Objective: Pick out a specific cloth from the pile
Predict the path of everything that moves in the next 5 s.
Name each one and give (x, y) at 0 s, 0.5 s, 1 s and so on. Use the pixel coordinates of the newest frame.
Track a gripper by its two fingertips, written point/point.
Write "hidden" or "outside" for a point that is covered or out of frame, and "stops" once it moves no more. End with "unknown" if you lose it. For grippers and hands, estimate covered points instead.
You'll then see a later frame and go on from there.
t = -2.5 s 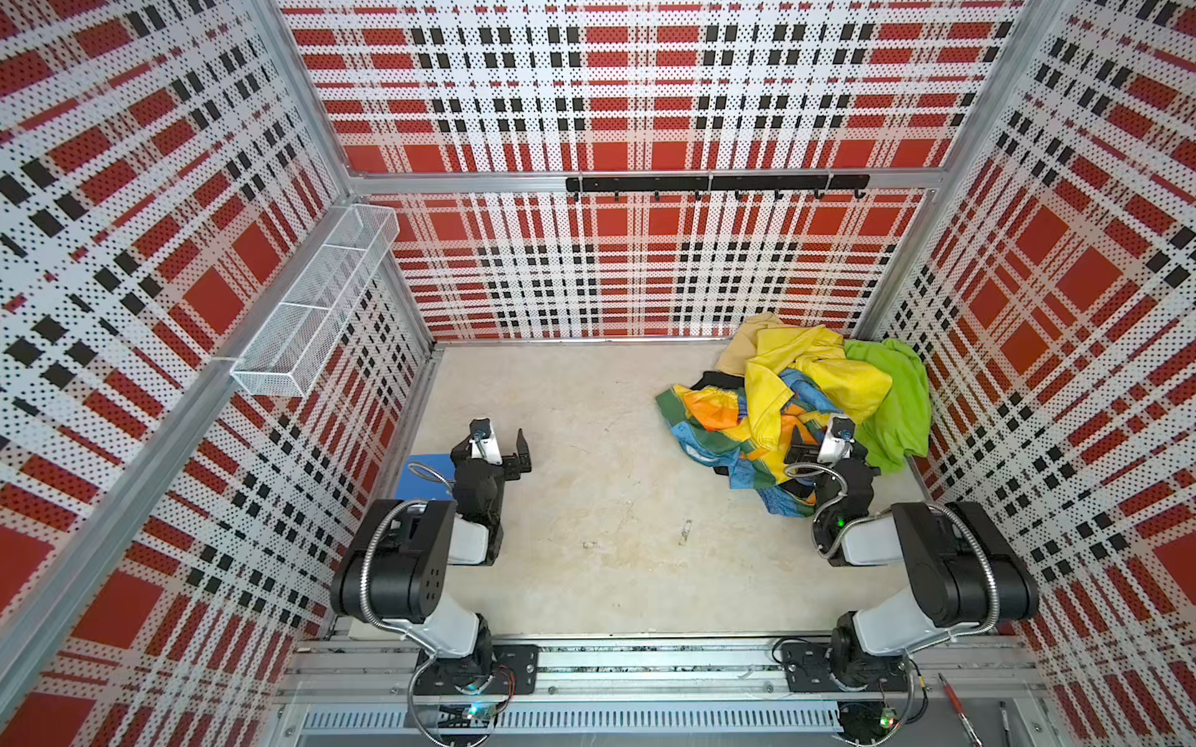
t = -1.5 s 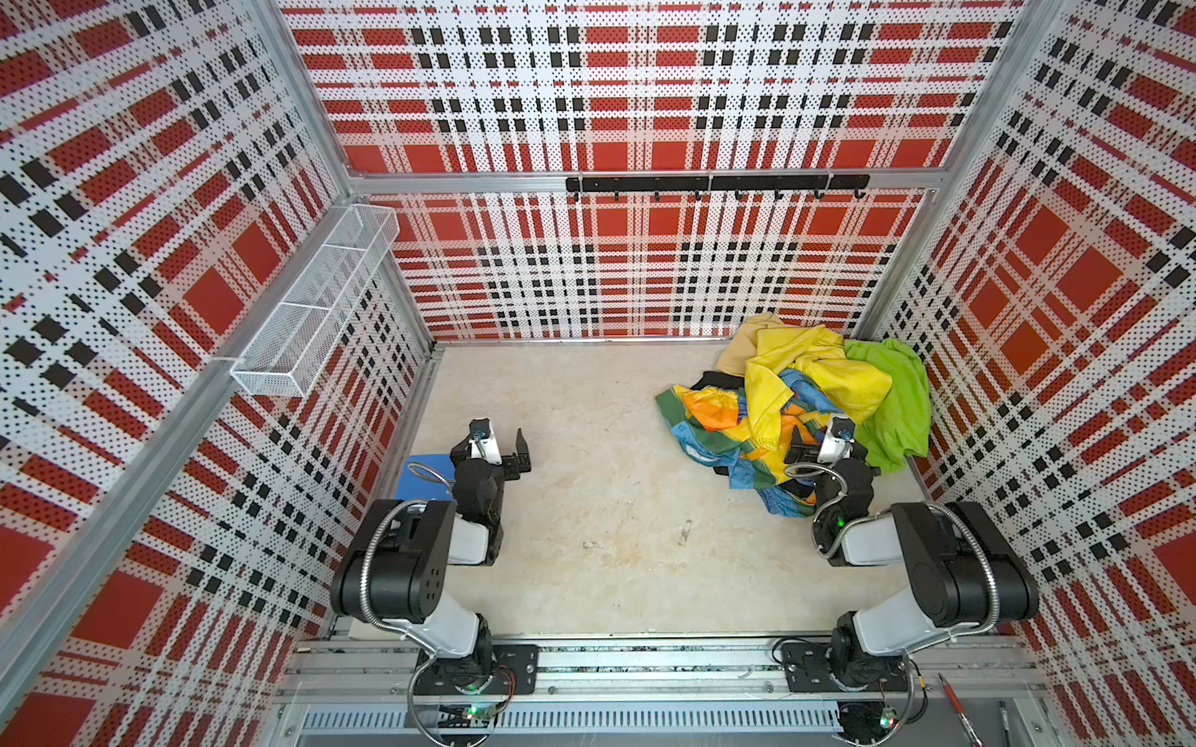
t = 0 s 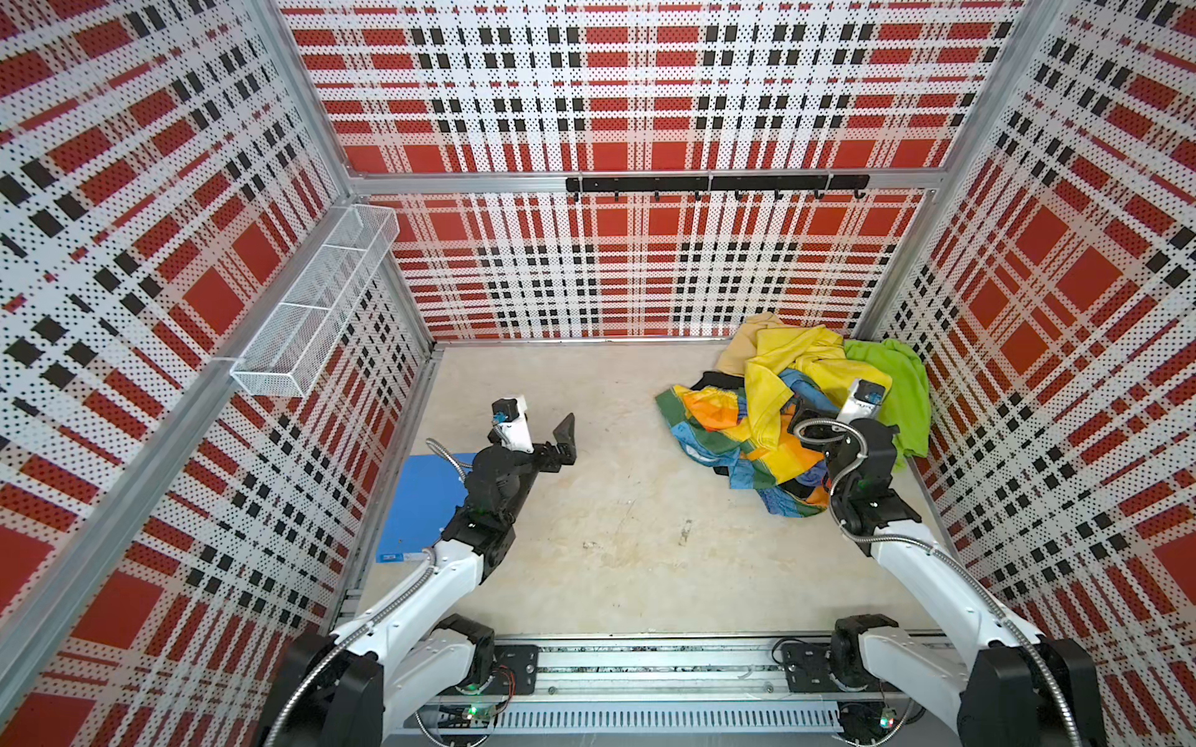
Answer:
black cloth: (751, 430) (751, 430) (751, 430) (759, 433) (778, 449) stops
rainbow striped cloth: (755, 439) (760, 440) (765, 440) (790, 428) (779, 412) (778, 430) (784, 430) (789, 428) stops
yellow cloth: (805, 383) (803, 379) (800, 374) (794, 357) (780, 356) (787, 362) stops
left gripper: (521, 409)/(572, 413) (539, 425)/(585, 429) (556, 441)/(599, 444) (574, 456)/(615, 461) (590, 459)/(631, 467) (597, 459)/(636, 466) (598, 458)/(638, 465) (600, 453)/(641, 461) (607, 444)/(647, 452) (608, 445)/(647, 453) (614, 449)/(651, 460)
right gripper: (798, 398)/(847, 402) (802, 403)/(837, 405) (807, 408)/(828, 409) (820, 374)/(832, 372) (816, 372)/(827, 371) (817, 403)/(828, 404) (835, 407)/(847, 409) (849, 403)/(860, 406) (870, 392)/(882, 396) (854, 411)/(875, 416) (823, 440)/(851, 440)

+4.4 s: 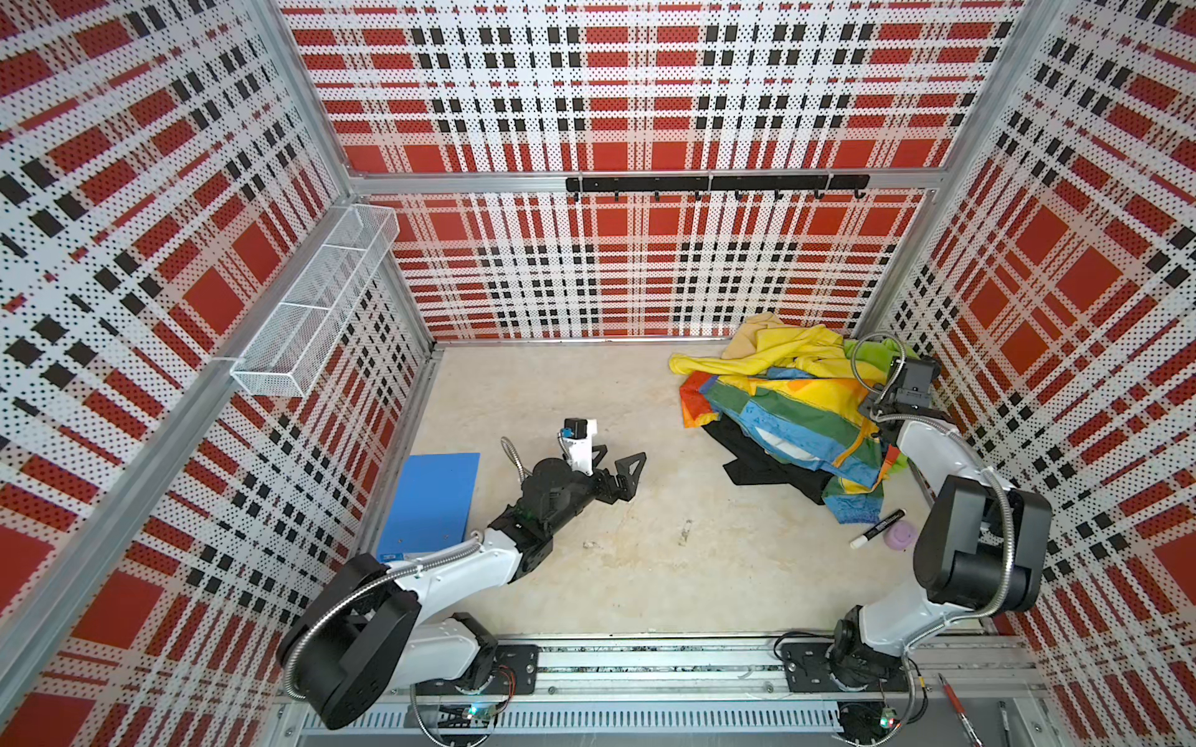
black cloth: (774, 448) (774, 448) (774, 448) (774, 448) (774, 448) (774, 448) (775, 450) (783, 458) (801, 456) (815, 434) (800, 406)
left gripper: (607, 444)/(647, 452) (613, 448)/(650, 459) (618, 452)/(654, 466) (632, 467)/(665, 486) (648, 480)/(680, 500) (648, 477)/(680, 497) (647, 473)/(679, 494) (647, 471)/(678, 492) (647, 471)/(678, 490) (642, 465)/(674, 483) (621, 458)/(653, 471)
right gripper: (860, 405)/(880, 411) (829, 434)/(856, 435) (799, 463)/(832, 459) (783, 476)/(819, 471) (802, 486)/(832, 476) (809, 481)/(827, 476) (816, 471)/(827, 467) (832, 437)/(843, 434) (847, 397)/(858, 393) (862, 362)/(873, 358) (846, 338)/(857, 335)

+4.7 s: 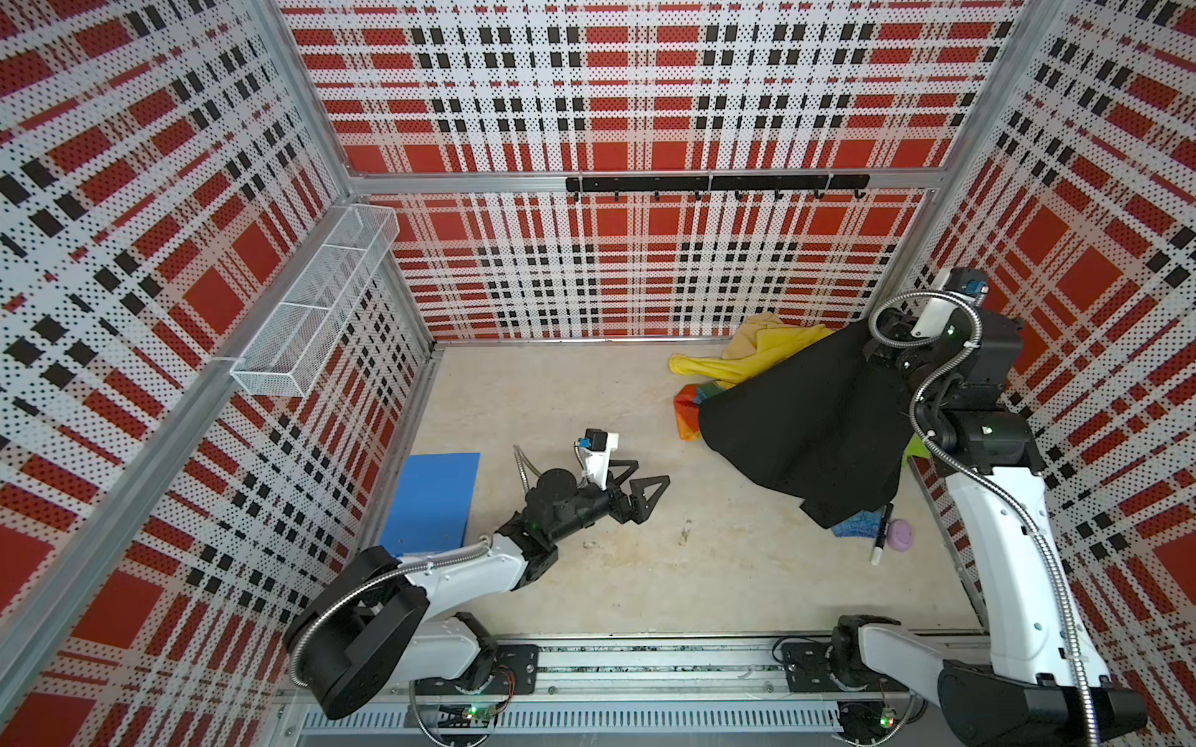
black cloth: (819, 420) (788, 397) (757, 374) (710, 383) (659, 399) (608, 415) (594, 424) (598, 433) stops
left gripper: (639, 461)/(671, 478) (609, 455)/(642, 467) (578, 449)/(613, 456) (557, 450)/(593, 453) (538, 452)/(576, 453) (520, 453)/(559, 452) (518, 456)/(557, 454) (520, 458)/(559, 456) (542, 454)/(579, 456) (582, 434)/(617, 437) (614, 422)/(643, 428)
right gripper: (869, 349)/(880, 345) (831, 331)/(842, 328) (792, 314)/(804, 310) (733, 325)/(744, 322) (668, 345)/(678, 341) (604, 364)/(613, 360) (585, 383)/(594, 379) (594, 411)/(607, 405) (607, 402)/(645, 396) (667, 419)/(705, 413) (704, 430)/(743, 424)

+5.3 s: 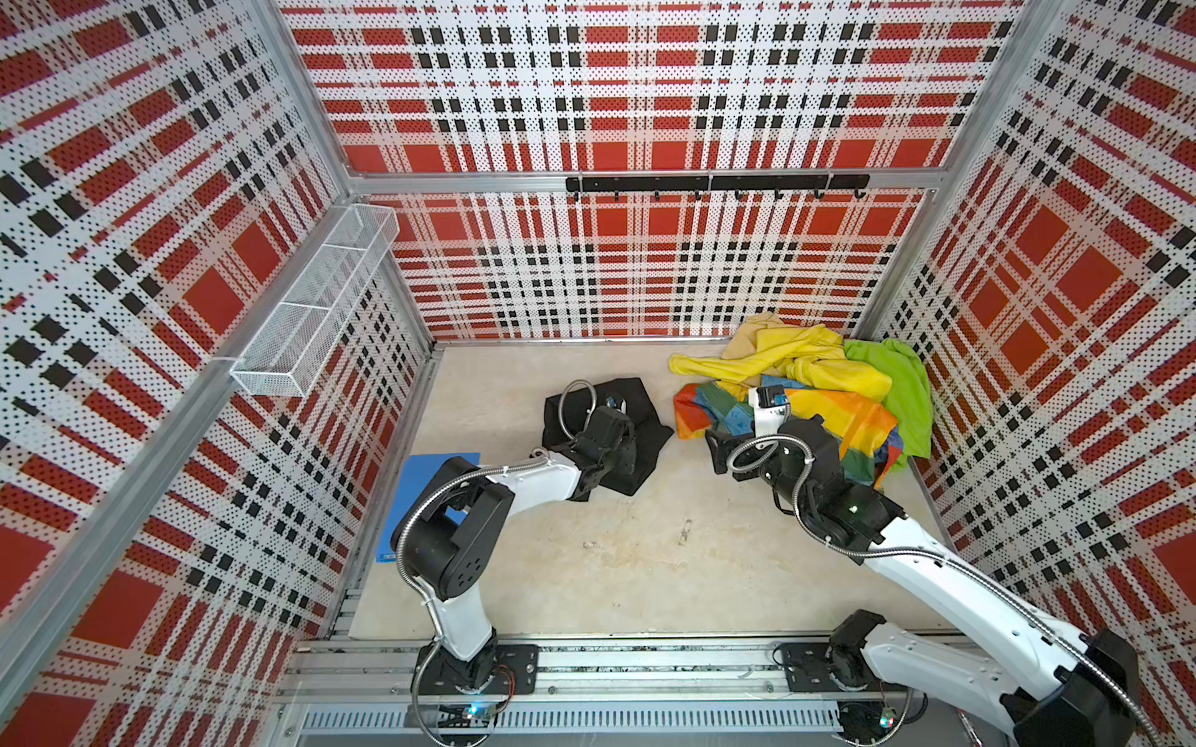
black cloth: (605, 435) (583, 431) (561, 426) (549, 418) stops
left gripper: (613, 426)/(632, 433) (576, 426)/(594, 431) (555, 419)/(573, 423) (544, 409)/(564, 413) (546, 396)/(577, 402) (544, 402)/(585, 405) (524, 422)/(566, 424) (500, 438)/(544, 437) (480, 433)/(527, 433) stops
right gripper: (706, 431)/(746, 426) (710, 435)/(749, 430) (705, 440)/(746, 434) (703, 443)/(744, 437) (705, 441)/(746, 437) (708, 446)/(749, 441) (725, 453)/(768, 448) (745, 456)/(790, 453) (772, 449)/(819, 449) (775, 449)/(821, 449) (789, 445)/(836, 445)

